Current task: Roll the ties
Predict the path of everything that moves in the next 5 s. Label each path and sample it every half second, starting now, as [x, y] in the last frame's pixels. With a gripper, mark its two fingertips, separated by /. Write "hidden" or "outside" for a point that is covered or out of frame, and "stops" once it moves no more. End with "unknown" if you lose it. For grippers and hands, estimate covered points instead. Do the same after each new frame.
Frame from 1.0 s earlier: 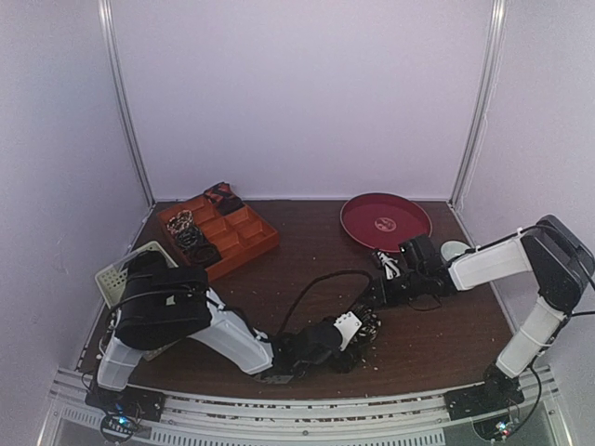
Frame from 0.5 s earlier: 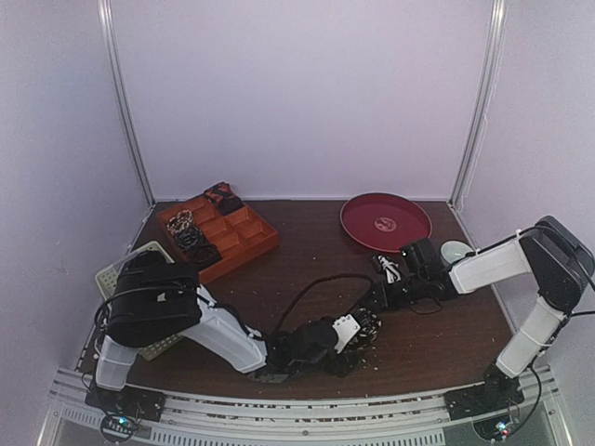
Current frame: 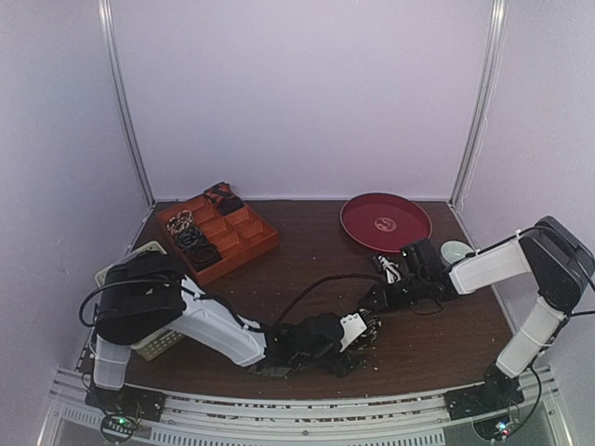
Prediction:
rolled black tie with white pattern: [363, 330] [365, 329] [365, 331] [365, 331] [364, 330] [364, 330] [363, 327] [349, 309] [304, 269] [252, 241] [234, 243]
left gripper: [364, 362]/[357, 348] [365, 350]/[360, 331] [361, 349]/[364, 325] [362, 347]/[364, 321] [361, 343]/[364, 321] [363, 342]/[364, 320] [361, 339]/[363, 318] [348, 322]/[351, 301] [306, 280]/[311, 262] [256, 248]/[258, 232] [241, 250]/[236, 235]
right gripper: [363, 313]/[357, 308] [364, 313]/[359, 308] [365, 314]/[360, 309] [366, 315]/[360, 310] [366, 316]/[361, 310] [370, 305]/[366, 299] [380, 283]/[378, 277] [392, 276]/[391, 270] [399, 277]/[398, 273] [397, 282]/[396, 277] [396, 282]/[395, 277]

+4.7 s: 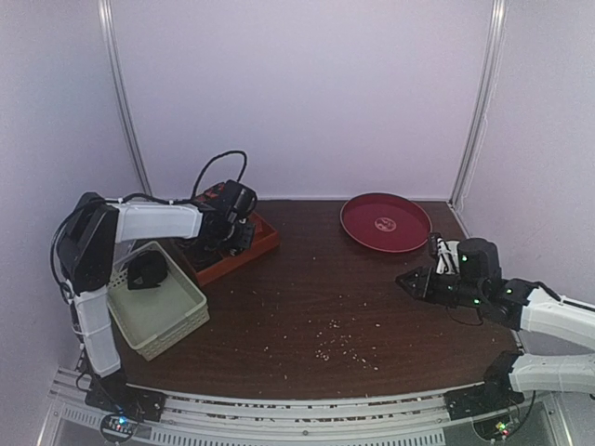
left gripper: [244, 250]/[241, 235] [239, 249]/[234, 236] [237, 250]/[230, 237] [237, 252]/[229, 238] [237, 253]/[229, 239] [238, 252]/[230, 238] [239, 252]/[231, 238] [241, 251]/[232, 236] [244, 243]/[234, 230] [239, 228]/[232, 214] [222, 227]/[219, 211]
right gripper: [396, 282]/[395, 278] [396, 282]/[395, 277] [396, 280]/[395, 276] [395, 279]/[394, 274] [394, 280]/[394, 275] [394, 281]/[394, 276] [394, 283]/[393, 278] [394, 283]/[393, 277] [394, 281]/[393, 276] [396, 277]/[392, 267] [408, 269]/[395, 247]

